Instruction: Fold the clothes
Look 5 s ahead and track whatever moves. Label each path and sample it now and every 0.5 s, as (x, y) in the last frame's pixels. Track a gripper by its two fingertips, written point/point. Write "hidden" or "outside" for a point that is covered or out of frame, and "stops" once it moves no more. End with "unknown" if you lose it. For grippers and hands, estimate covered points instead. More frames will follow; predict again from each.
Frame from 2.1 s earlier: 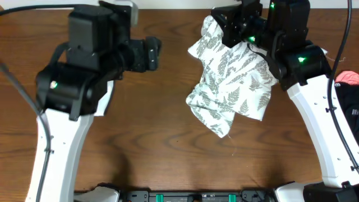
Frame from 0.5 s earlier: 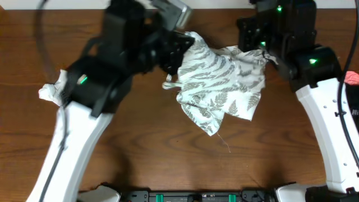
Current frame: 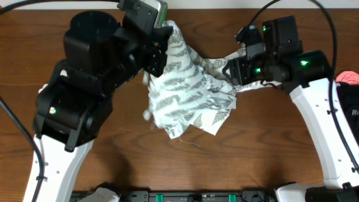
white fern-print dress: (202, 83) (194, 77) (192, 74) (193, 74) (196, 71) (240, 73) (294, 76) (256, 87) (228, 101) (219, 107) (219, 107)
robot's left gripper: (170, 27)/(170, 27) (157, 11)/(158, 12) (150, 7)/(151, 7) (149, 4)/(150, 5) (138, 3)/(139, 3) outside outside outside outside (114, 29)/(130, 29) (147, 70)/(149, 70)
robot's right gripper: (222, 72)/(239, 67) (208, 93)/(223, 83) (184, 103)/(199, 86) (190, 90)/(206, 80) (229, 68)/(229, 68) (353, 53)/(353, 53) outside (263, 81)/(263, 81) (218, 134)/(221, 117) (230, 76)/(260, 60) (270, 64)/(273, 64)

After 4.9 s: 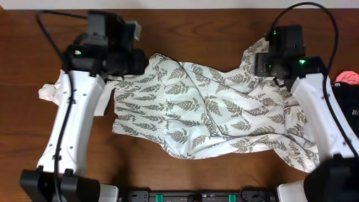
white fern-print dress: (219, 107) (220, 107) (222, 107) (229, 105) (230, 104) (231, 104) (232, 104) (233, 102) (231, 101) (231, 101) (226, 95)
robot's left gripper: (143, 63)/(149, 64) (152, 85)/(153, 85) (151, 97)/(152, 97) (147, 95)/(148, 95) (145, 91)/(147, 91) (149, 91)/(152, 91) (148, 98)/(151, 98) (144, 94)/(147, 94) (138, 74)/(146, 74) (148, 73)/(149, 73) (139, 58)/(140, 58)
robot's right gripper: (260, 63)/(274, 63) (267, 70)/(267, 70) (277, 75)/(277, 75) (324, 81)/(324, 81) (305, 61)/(305, 61) (255, 59)/(255, 59) (265, 58)/(265, 58) (287, 56)/(289, 56) (263, 39)/(272, 39) (230, 70)/(231, 70) (221, 66)/(223, 66)

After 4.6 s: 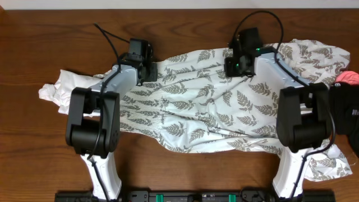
white fern-print dress: (231, 101) (224, 93) (217, 84) (216, 83) (216, 83) (217, 87) (217, 92) (218, 94) (222, 96) stops
crumpled white garment: (78, 94) (71, 96) (65, 97) (64, 98) (64, 98) (62, 100) (60, 102) stops
robot's left gripper: (149, 72)/(150, 72) (128, 54)/(129, 54) (103, 52)/(110, 51) (99, 66)/(106, 64) (126, 94)/(131, 93) (125, 109)/(128, 109) (122, 127)/(124, 127) (116, 131)/(118, 130) (111, 132)/(114, 131) (102, 121)/(111, 117) (97, 120)/(107, 116)
robot's right gripper: (227, 71)/(228, 71) (220, 66)/(224, 65) (216, 62)/(233, 60) (221, 67)/(239, 66) (225, 85)/(244, 84) (229, 82)/(248, 81) (254, 83)/(264, 84) (284, 84)/(284, 84) (302, 76)/(309, 78) (305, 54)/(322, 62) (281, 86)/(302, 95)

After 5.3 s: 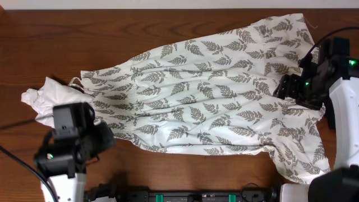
robot's left gripper: (103, 136)/(113, 131) (123, 148)/(131, 143) (123, 145)/(133, 140) (122, 145)/(133, 139) (122, 145)/(134, 139) (122, 145)/(134, 140) (122, 145)/(134, 140) (122, 145)/(134, 140) (122, 146)/(134, 141) (123, 147)/(135, 142) (134, 147)/(141, 136)
robot's right gripper: (274, 94)/(295, 101) (256, 102)/(279, 103) (230, 115)/(247, 97) (233, 120)/(244, 98) (204, 125)/(232, 124) (235, 118)/(257, 140) (250, 145)/(265, 172) (250, 146)/(260, 169) (249, 145)/(258, 163) (254, 148)/(254, 148) (254, 149)/(254, 149)

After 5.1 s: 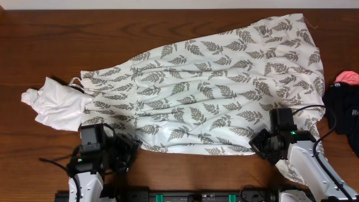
white fern-print dress: (222, 97) (222, 97) (222, 96) (222, 95) (224, 85) (226, 82) (227, 78) (227, 74) (229, 68) stops
robot's left gripper: (136, 154)/(142, 141) (140, 147)/(143, 134) (145, 137)/(145, 136) (140, 130)/(140, 130) (132, 110)/(132, 110) (129, 97)/(130, 97) (130, 81)/(130, 81) (129, 74)/(129, 74) (123, 64)/(123, 64) (153, 92)/(163, 87) (163, 110)/(173, 99)
robot's right gripper: (254, 149)/(254, 149) (254, 149)/(254, 149) (254, 150)/(254, 150) (258, 144)/(258, 144) (263, 118)/(263, 118) (265, 114)/(265, 114) (267, 93)/(267, 93) (272, 74)/(272, 74) (290, 55)/(290, 55) (282, 63)/(282, 63) (282, 64)/(282, 64)

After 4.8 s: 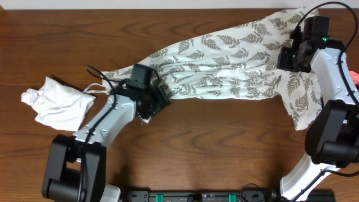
robot's left gripper: (159, 109)/(171, 100) (163, 109)/(171, 96) (167, 102)/(168, 101) (159, 97)/(160, 97) (141, 117)/(158, 113) (136, 110)/(152, 114) (137, 116)/(137, 117) (130, 94)/(131, 94) (126, 74)/(126, 74) (114, 84)/(114, 84) (114, 87)/(114, 87)
robot's right gripper: (282, 64)/(282, 64) (282, 64)/(282, 64) (282, 64)/(282, 64) (282, 64)/(282, 64) (279, 65)/(284, 66) (279, 65)/(284, 66) (279, 65)/(283, 66) (279, 65)/(283, 65) (276, 62)/(279, 62) (277, 46)/(280, 46) (271, 63)/(285, 66)

